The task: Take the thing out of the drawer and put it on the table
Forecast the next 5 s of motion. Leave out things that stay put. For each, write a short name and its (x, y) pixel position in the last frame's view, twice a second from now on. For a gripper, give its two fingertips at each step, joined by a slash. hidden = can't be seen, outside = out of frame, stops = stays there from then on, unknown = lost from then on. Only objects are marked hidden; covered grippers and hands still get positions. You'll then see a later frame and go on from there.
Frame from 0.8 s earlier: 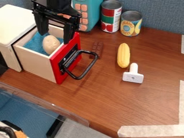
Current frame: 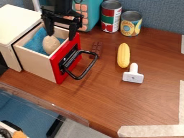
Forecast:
beige toy potato: (51, 45) (51, 45) (51, 45) (51, 45) (51, 45) (51, 45) (52, 45) (53, 44) (53, 39) (80, 46) (114, 75)
black robot gripper: (51, 36)/(71, 40) (44, 35)/(64, 38) (37, 34)/(58, 35) (35, 35)/(56, 36) (36, 38)/(57, 37) (37, 42)/(58, 40) (41, 49)/(62, 45) (44, 51)/(64, 47) (44, 45)/(65, 44) (69, 49)/(91, 54) (101, 74)/(123, 85)

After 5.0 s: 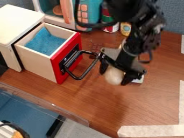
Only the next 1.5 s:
beige toy potato: (114, 75) (107, 78) (102, 80) (101, 79)
black robot gripper: (101, 74)/(123, 85) (96, 78)/(117, 88) (90, 81)/(110, 91) (76, 72)/(99, 80)

